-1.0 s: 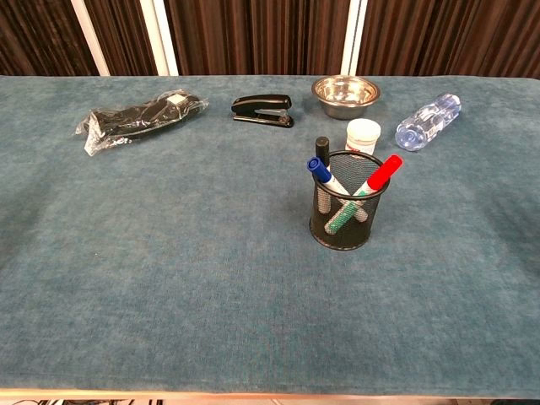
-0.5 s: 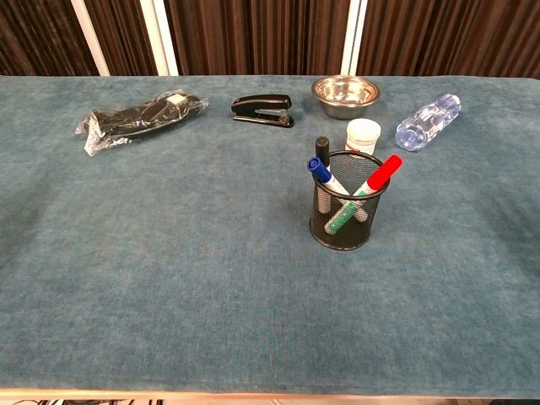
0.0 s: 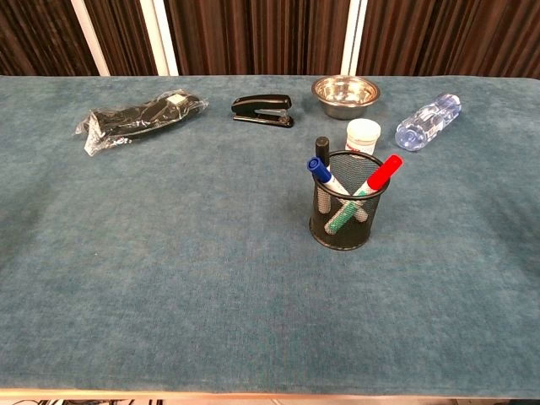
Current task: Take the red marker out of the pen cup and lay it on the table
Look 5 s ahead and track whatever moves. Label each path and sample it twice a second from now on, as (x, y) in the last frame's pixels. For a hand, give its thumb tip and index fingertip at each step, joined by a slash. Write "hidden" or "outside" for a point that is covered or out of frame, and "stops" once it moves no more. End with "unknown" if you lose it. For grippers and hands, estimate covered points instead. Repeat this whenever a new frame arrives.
red-capped marker: (364, 194) (364, 194) (364, 194) (364, 194) (364, 194) (364, 194) (364, 194) (364, 194) (364, 195) (365, 188) (393, 118)
blue-capped marker: (337, 189) (337, 189) (337, 189) (337, 189) (337, 189) (337, 189) (337, 189) (337, 189) (338, 190) (337, 188) (358, 166)
black-capped marker: (323, 175) (323, 175) (323, 175) (323, 175) (323, 175) (323, 175) (323, 175) (323, 175) (324, 175) (324, 174) (344, 164)
robot hand with orange thumb: outside outside (489, 181)/(455, 123) (444, 191)/(416, 142) (403, 193)/(384, 156) (383, 189)/(370, 162) (378, 189)/(368, 168) (374, 189)/(369, 172) (373, 187)/(370, 175) (372, 180)/(370, 168) (400, 108)/(397, 92)

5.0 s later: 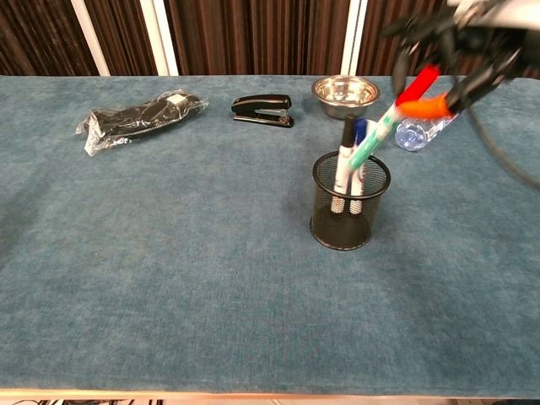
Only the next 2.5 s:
red-capped marker: (393, 118) (459, 60) (476, 89) (440, 132) (454, 228) (451, 238)
blue-capped marker: (358, 166) (370, 182) (365, 191) stops
black-capped marker: (344, 164) (332, 168) (344, 173) (357, 185) stops
robot hand with orange thumb: (400, 108)/(397, 92) (479, 31)/(477, 16) (488, 68)/(487, 55) (445, 119)/(444, 108) (435, 156)/(418, 126) (476, 116)/(463, 34)

